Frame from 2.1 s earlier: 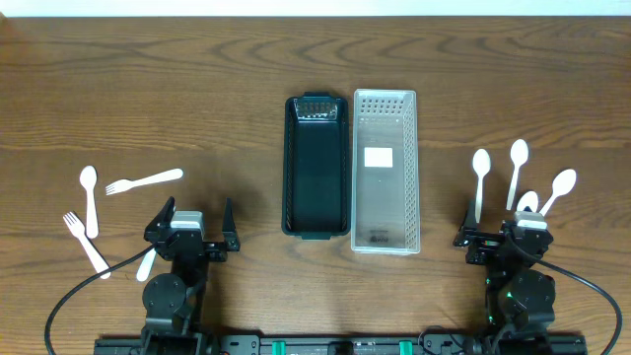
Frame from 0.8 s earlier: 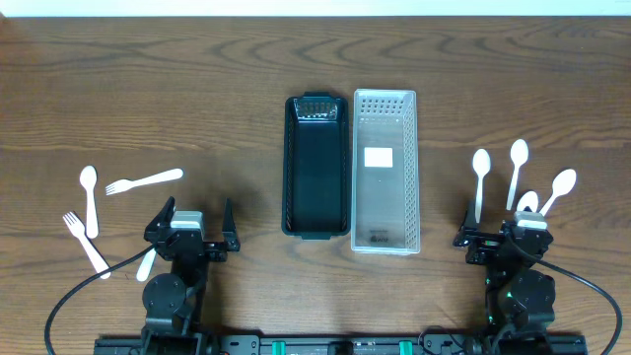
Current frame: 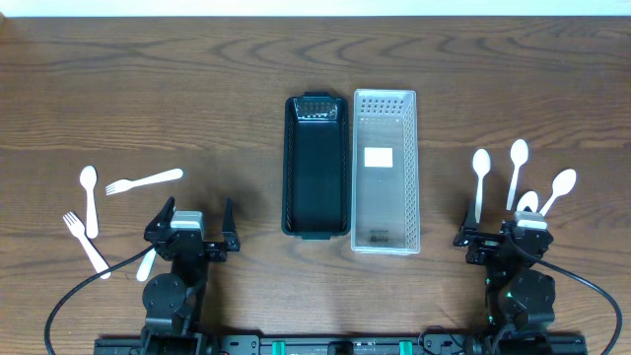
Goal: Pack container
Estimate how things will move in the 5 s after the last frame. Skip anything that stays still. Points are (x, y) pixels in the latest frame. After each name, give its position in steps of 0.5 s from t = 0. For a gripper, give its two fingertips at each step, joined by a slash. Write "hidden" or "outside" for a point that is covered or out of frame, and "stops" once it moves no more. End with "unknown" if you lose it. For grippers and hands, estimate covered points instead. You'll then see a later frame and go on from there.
white plastic spoon: (480, 183) (480, 183) (480, 183) (480, 183) (480, 183) (480, 183) (480, 183) (480, 183) (478, 184) (462, 166) (410, 122)
robot's left gripper: (174, 202)/(230, 205) (174, 202)/(230, 205) (174, 202)/(230, 205) (179, 199)/(232, 200) (164, 135)/(219, 127) (146, 135)/(198, 120) stops
robot's right gripper: (471, 203)/(524, 209) (469, 203)/(520, 209) (453, 207)/(503, 207) (445, 193)/(496, 191) (440, 145)/(491, 144) (486, 161)/(532, 178) (476, 175)/(506, 188) (470, 177)/(495, 184) (478, 180)/(480, 180) (476, 162)/(476, 162) (400, 122)/(400, 122)

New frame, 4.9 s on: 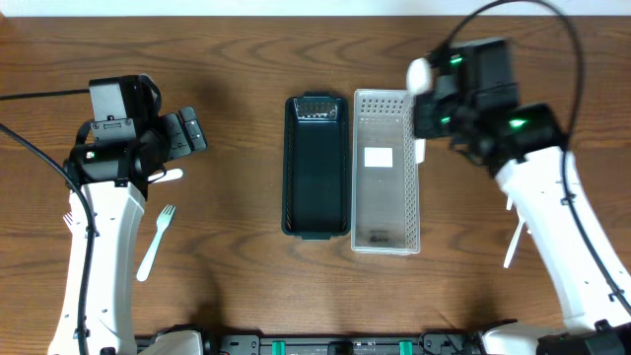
white plastic spoon: (419, 109) (385, 157) (378, 172) (377, 176) (377, 176) (377, 176) (377, 176) (377, 176) (379, 176) (388, 180) (390, 180)
white plastic spoon: (521, 228) hidden (521, 228) (521, 228) (521, 228) (521, 228) (514, 218) (482, 176) (408, 164) (415, 181) (416, 184)
clear perforated basket: (385, 172) (385, 172) (385, 172) (385, 172) (385, 172) (385, 172) (385, 172) (385, 172) (389, 172) (405, 174) (408, 175)
robot's right gripper: (420, 107)/(420, 107) (383, 153)/(390, 152) (448, 122)/(488, 130) (495, 211)/(523, 229) (499, 233)/(525, 255) (512, 219)/(533, 241) (519, 226)/(519, 226) (486, 156)/(486, 156) (395, 163)/(396, 163) (418, 138)/(452, 144) (486, 176)/(513, 190)

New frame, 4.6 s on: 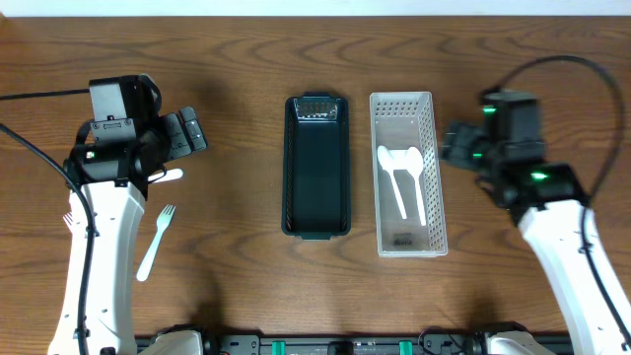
white plastic spoon: hidden hidden (517, 173) (519, 176) (489, 168) (417, 138) (404, 160) (399, 169) stops
white plastic spoon: hidden hidden (559, 203) (559, 203) (559, 203) (559, 203) (559, 203) (559, 203) (559, 203) (558, 203) (515, 168)
robot's right gripper: (448, 133)/(481, 142) (488, 182)/(513, 195) (511, 175)/(535, 191) (517, 175)/(522, 179) (502, 151)/(502, 151) (418, 148)/(418, 148) (459, 124)/(498, 138) (549, 182)/(581, 210) (561, 198)/(585, 218) (559, 206)/(565, 211) (532, 169)/(532, 169)

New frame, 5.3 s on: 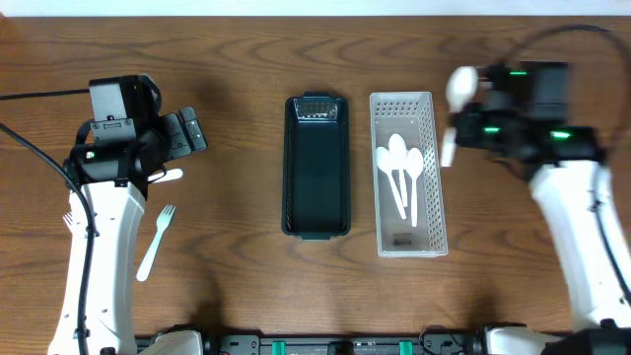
white plastic spoon: (457, 114) (420, 143) (405, 154) stops
robot's left gripper: (147, 135)/(198, 121) (147, 135)/(198, 121) (150, 154)/(201, 139) (119, 210)/(168, 191) (131, 221)/(167, 220) (128, 214)/(163, 215) (131, 215)/(164, 220) (143, 224)/(170, 230) (151, 219)/(173, 226) (177, 213)/(187, 218) (180, 215)/(185, 217)
robot's right gripper: (452, 120)/(453, 120) (395, 148)/(411, 149) (486, 93)/(532, 115) (517, 133)/(554, 164) (516, 134)/(552, 166) (517, 130)/(552, 163) (519, 127)/(553, 161) stops

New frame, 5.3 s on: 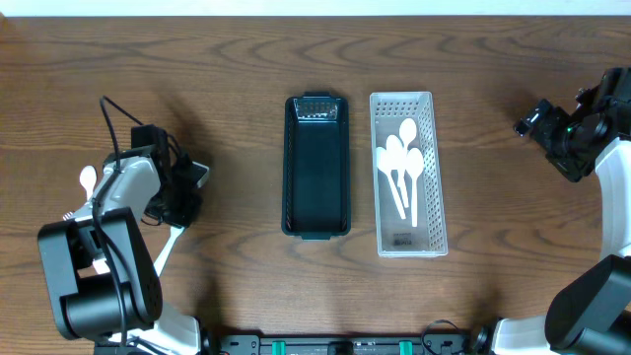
pale mint plastic fork: (171, 242) (196, 192) (241, 186) (285, 180) (320, 175) stops
robot's left gripper: (183, 215)/(188, 217) (207, 164)/(212, 166) (289, 120)/(295, 123) (323, 141)/(333, 145) (256, 92)/(310, 109) (55, 213)/(108, 180) (36, 264)/(76, 232) (64, 260)/(96, 237) (84, 254)/(87, 252) (96, 227)/(97, 226) (79, 198)/(98, 187)
robot's right gripper: (518, 124)/(552, 157) (516, 125)/(549, 158) (511, 130)/(544, 163) (509, 136)/(542, 170) stops

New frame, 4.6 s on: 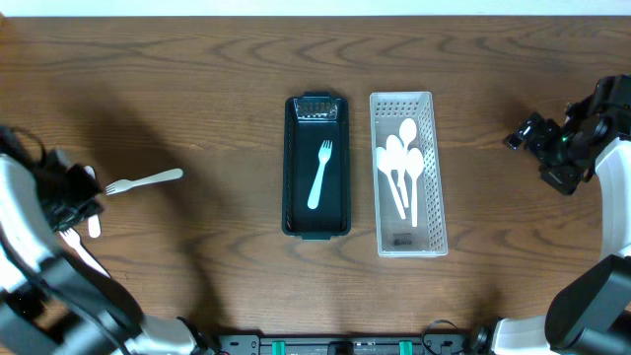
white plastic fork: (84, 252) (84, 253) (85, 253) (86, 254) (91, 254) (127, 213) (210, 150) (290, 153) (303, 174) (302, 185) (300, 185)
robot's left gripper: (97, 208)/(98, 208) (66, 217)/(85, 205) (70, 261)/(86, 246) (66, 255)/(84, 242) (81, 255)/(83, 253) (105, 222)/(107, 221) (237, 139)/(239, 140) (309, 153)/(311, 153) (306, 157)/(321, 161) (142, 145)/(173, 138) (62, 208)/(83, 193)

